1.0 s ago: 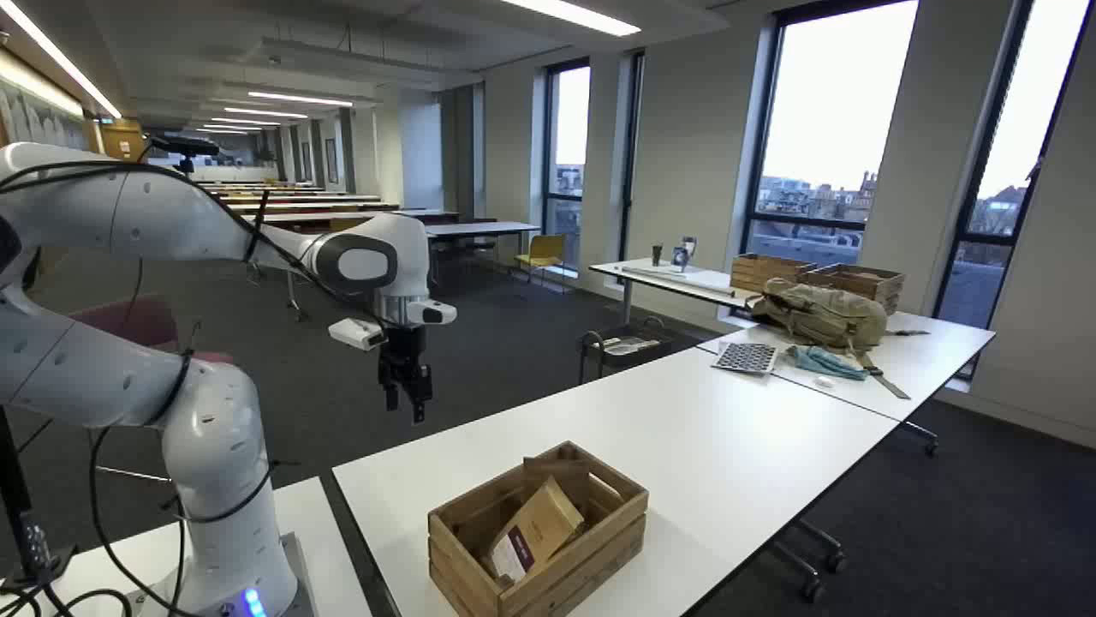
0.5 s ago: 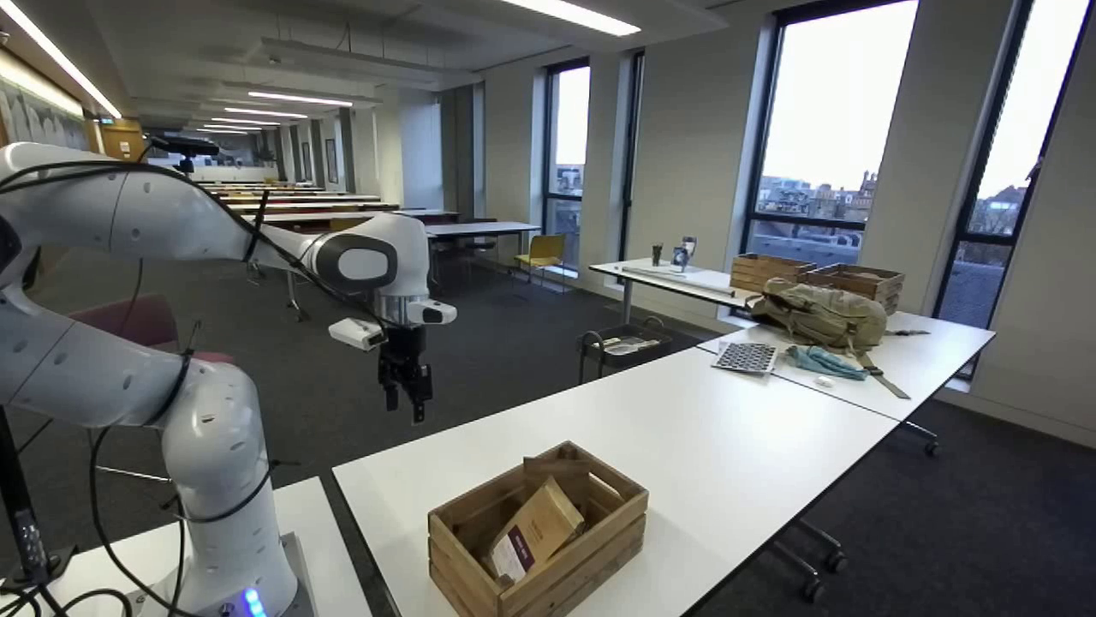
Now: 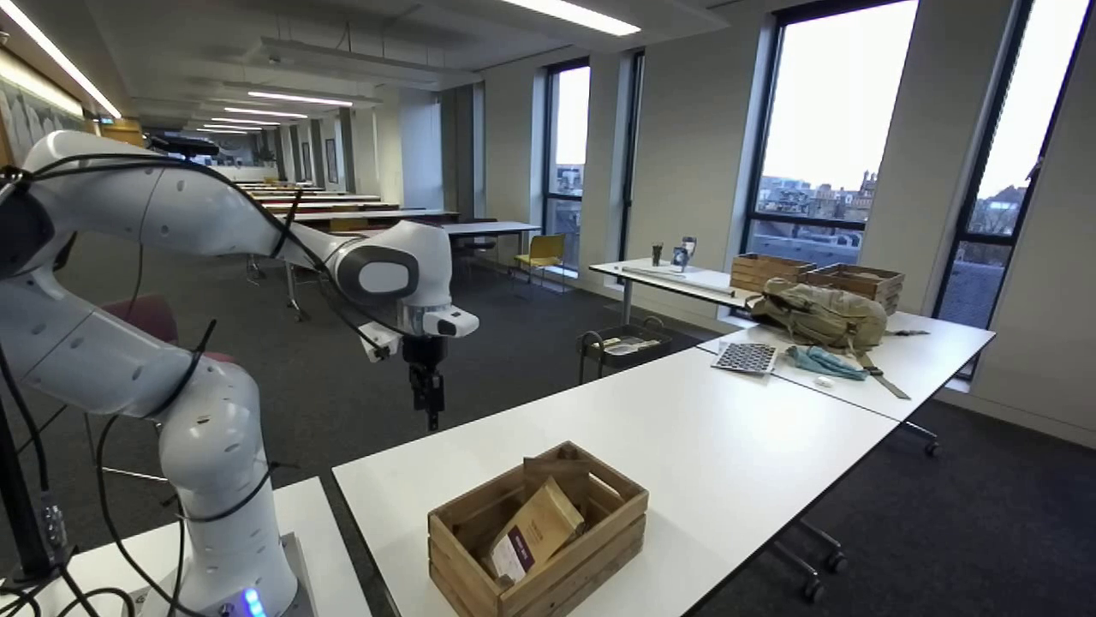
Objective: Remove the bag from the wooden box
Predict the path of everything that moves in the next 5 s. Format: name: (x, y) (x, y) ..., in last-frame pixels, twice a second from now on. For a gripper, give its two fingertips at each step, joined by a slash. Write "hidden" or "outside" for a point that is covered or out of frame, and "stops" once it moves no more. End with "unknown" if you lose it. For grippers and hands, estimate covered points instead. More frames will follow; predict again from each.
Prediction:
gripper: (434, 431)/(422, 411) (466, 455)/(462, 429) (473, 454)/(476, 428) (496, 457)/(511, 431) (509, 482)/(536, 459) (523, 495)/(553, 474) (535, 494)/(565, 474) (536, 494)/(565, 475) (531, 510)/(559, 492) (531, 520)/(559, 500) (539, 526)/(550, 513)

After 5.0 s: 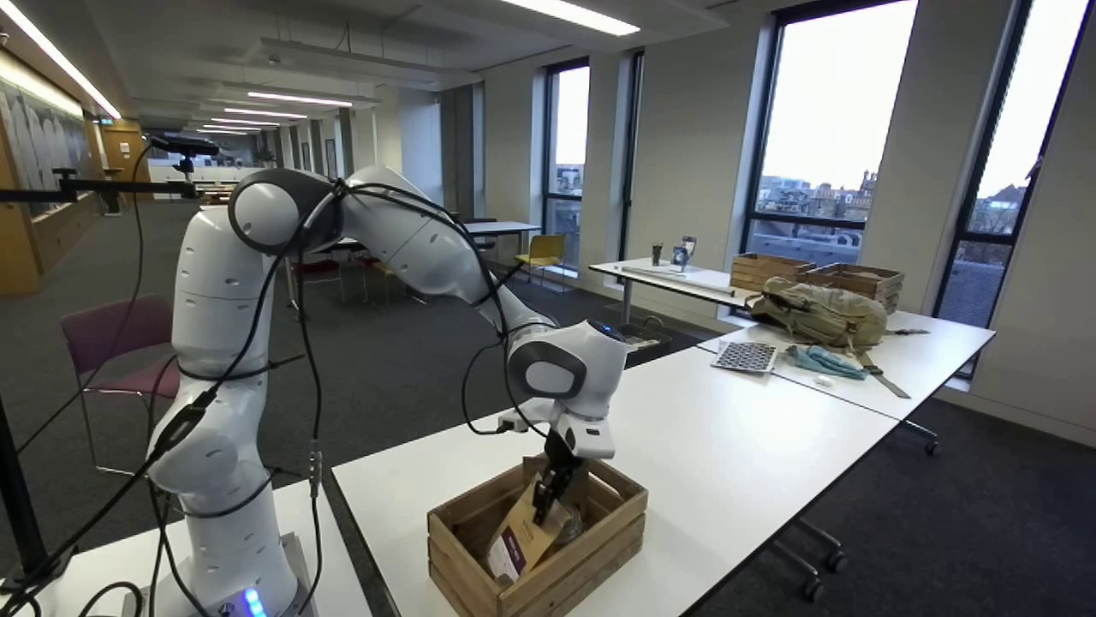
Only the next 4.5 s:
brown paper bag with purple label: (526, 535) (524, 532) (506, 501) (494, 453) (483, 411) (464, 406) (455, 427) (455, 446) (452, 455) (451, 457)
gripper: (539, 526)/(550, 513) (543, 516)/(543, 516) (524, 482)/(524, 482) (504, 422)/(504, 421) (494, 381)/(494, 381) (475, 378)/(475, 377) (468, 395)/(467, 395) (471, 417)/(471, 417) (463, 423)/(461, 422) (480, 430)/(460, 423)

